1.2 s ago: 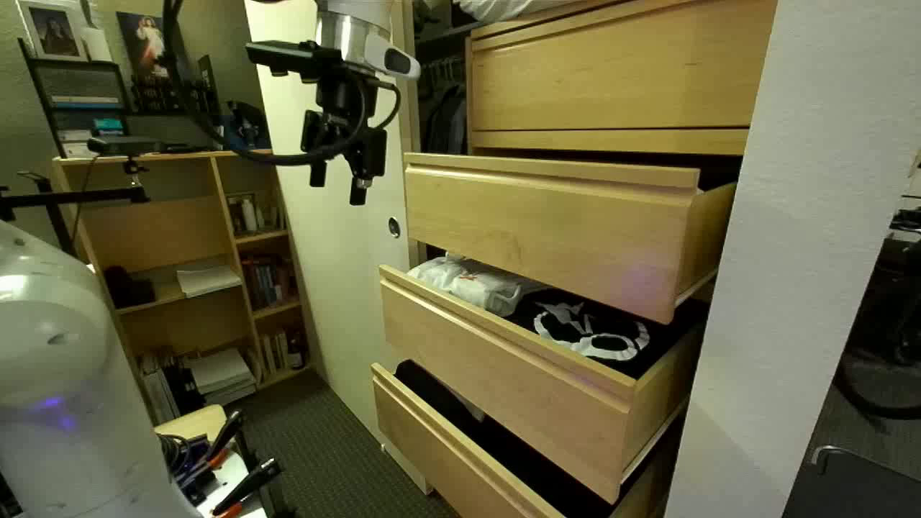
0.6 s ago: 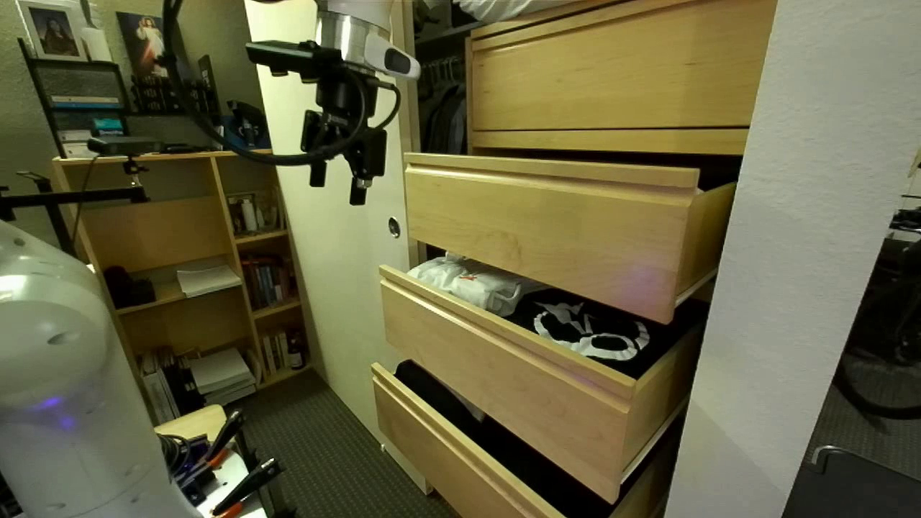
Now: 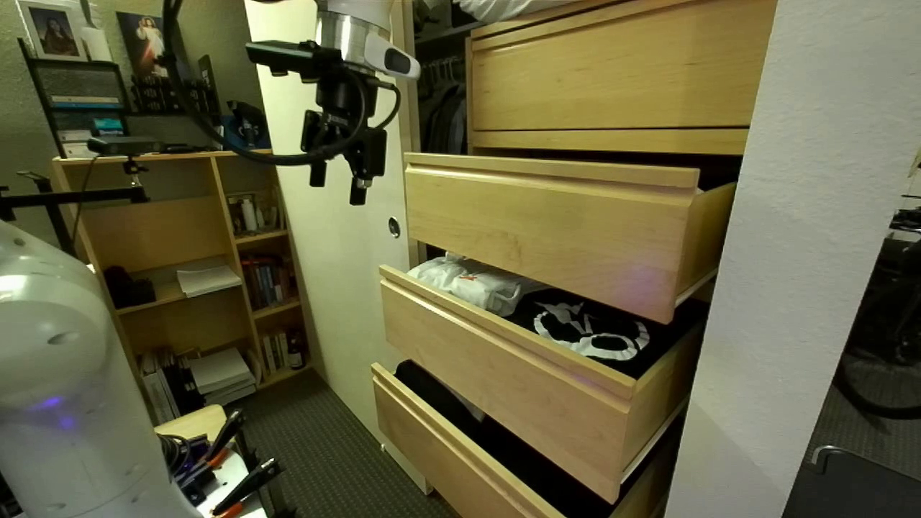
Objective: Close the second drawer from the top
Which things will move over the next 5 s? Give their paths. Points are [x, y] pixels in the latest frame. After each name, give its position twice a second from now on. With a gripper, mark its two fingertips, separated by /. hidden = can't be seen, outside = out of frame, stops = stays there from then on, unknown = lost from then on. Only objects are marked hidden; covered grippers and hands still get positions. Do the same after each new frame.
light wooden drawer: [567, 227] [567, 227] [567, 227] [567, 227] [567, 227] [567, 227] [567, 227] [570, 226] [572, 225] [577, 223] [585, 219]
gripper: [356, 204]/[320, 188] [357, 204]/[321, 189] [383, 213]/[345, 201] [417, 235]/[379, 225] [452, 244]/[414, 235] [488, 245]/[447, 236] [531, 241]/[486, 237] [554, 238]/[509, 238] [565, 230]/[520, 231] [584, 224]/[538, 226] [611, 219]/[564, 221]

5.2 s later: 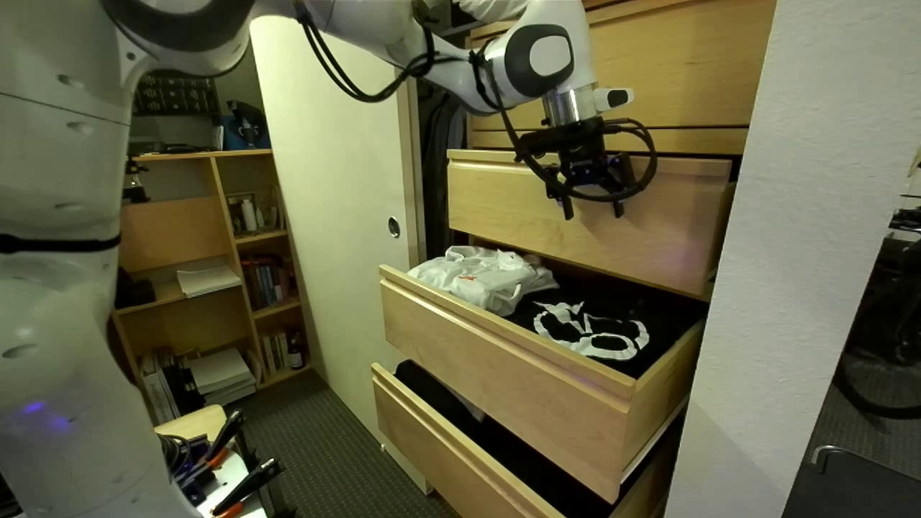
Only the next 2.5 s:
gripper: [617, 217]/[572, 219] [632, 214]/[588, 216] [641, 222]/[597, 222] [625, 229]/[577, 226] [578, 236]/[531, 231] [512, 278]/[468, 269]

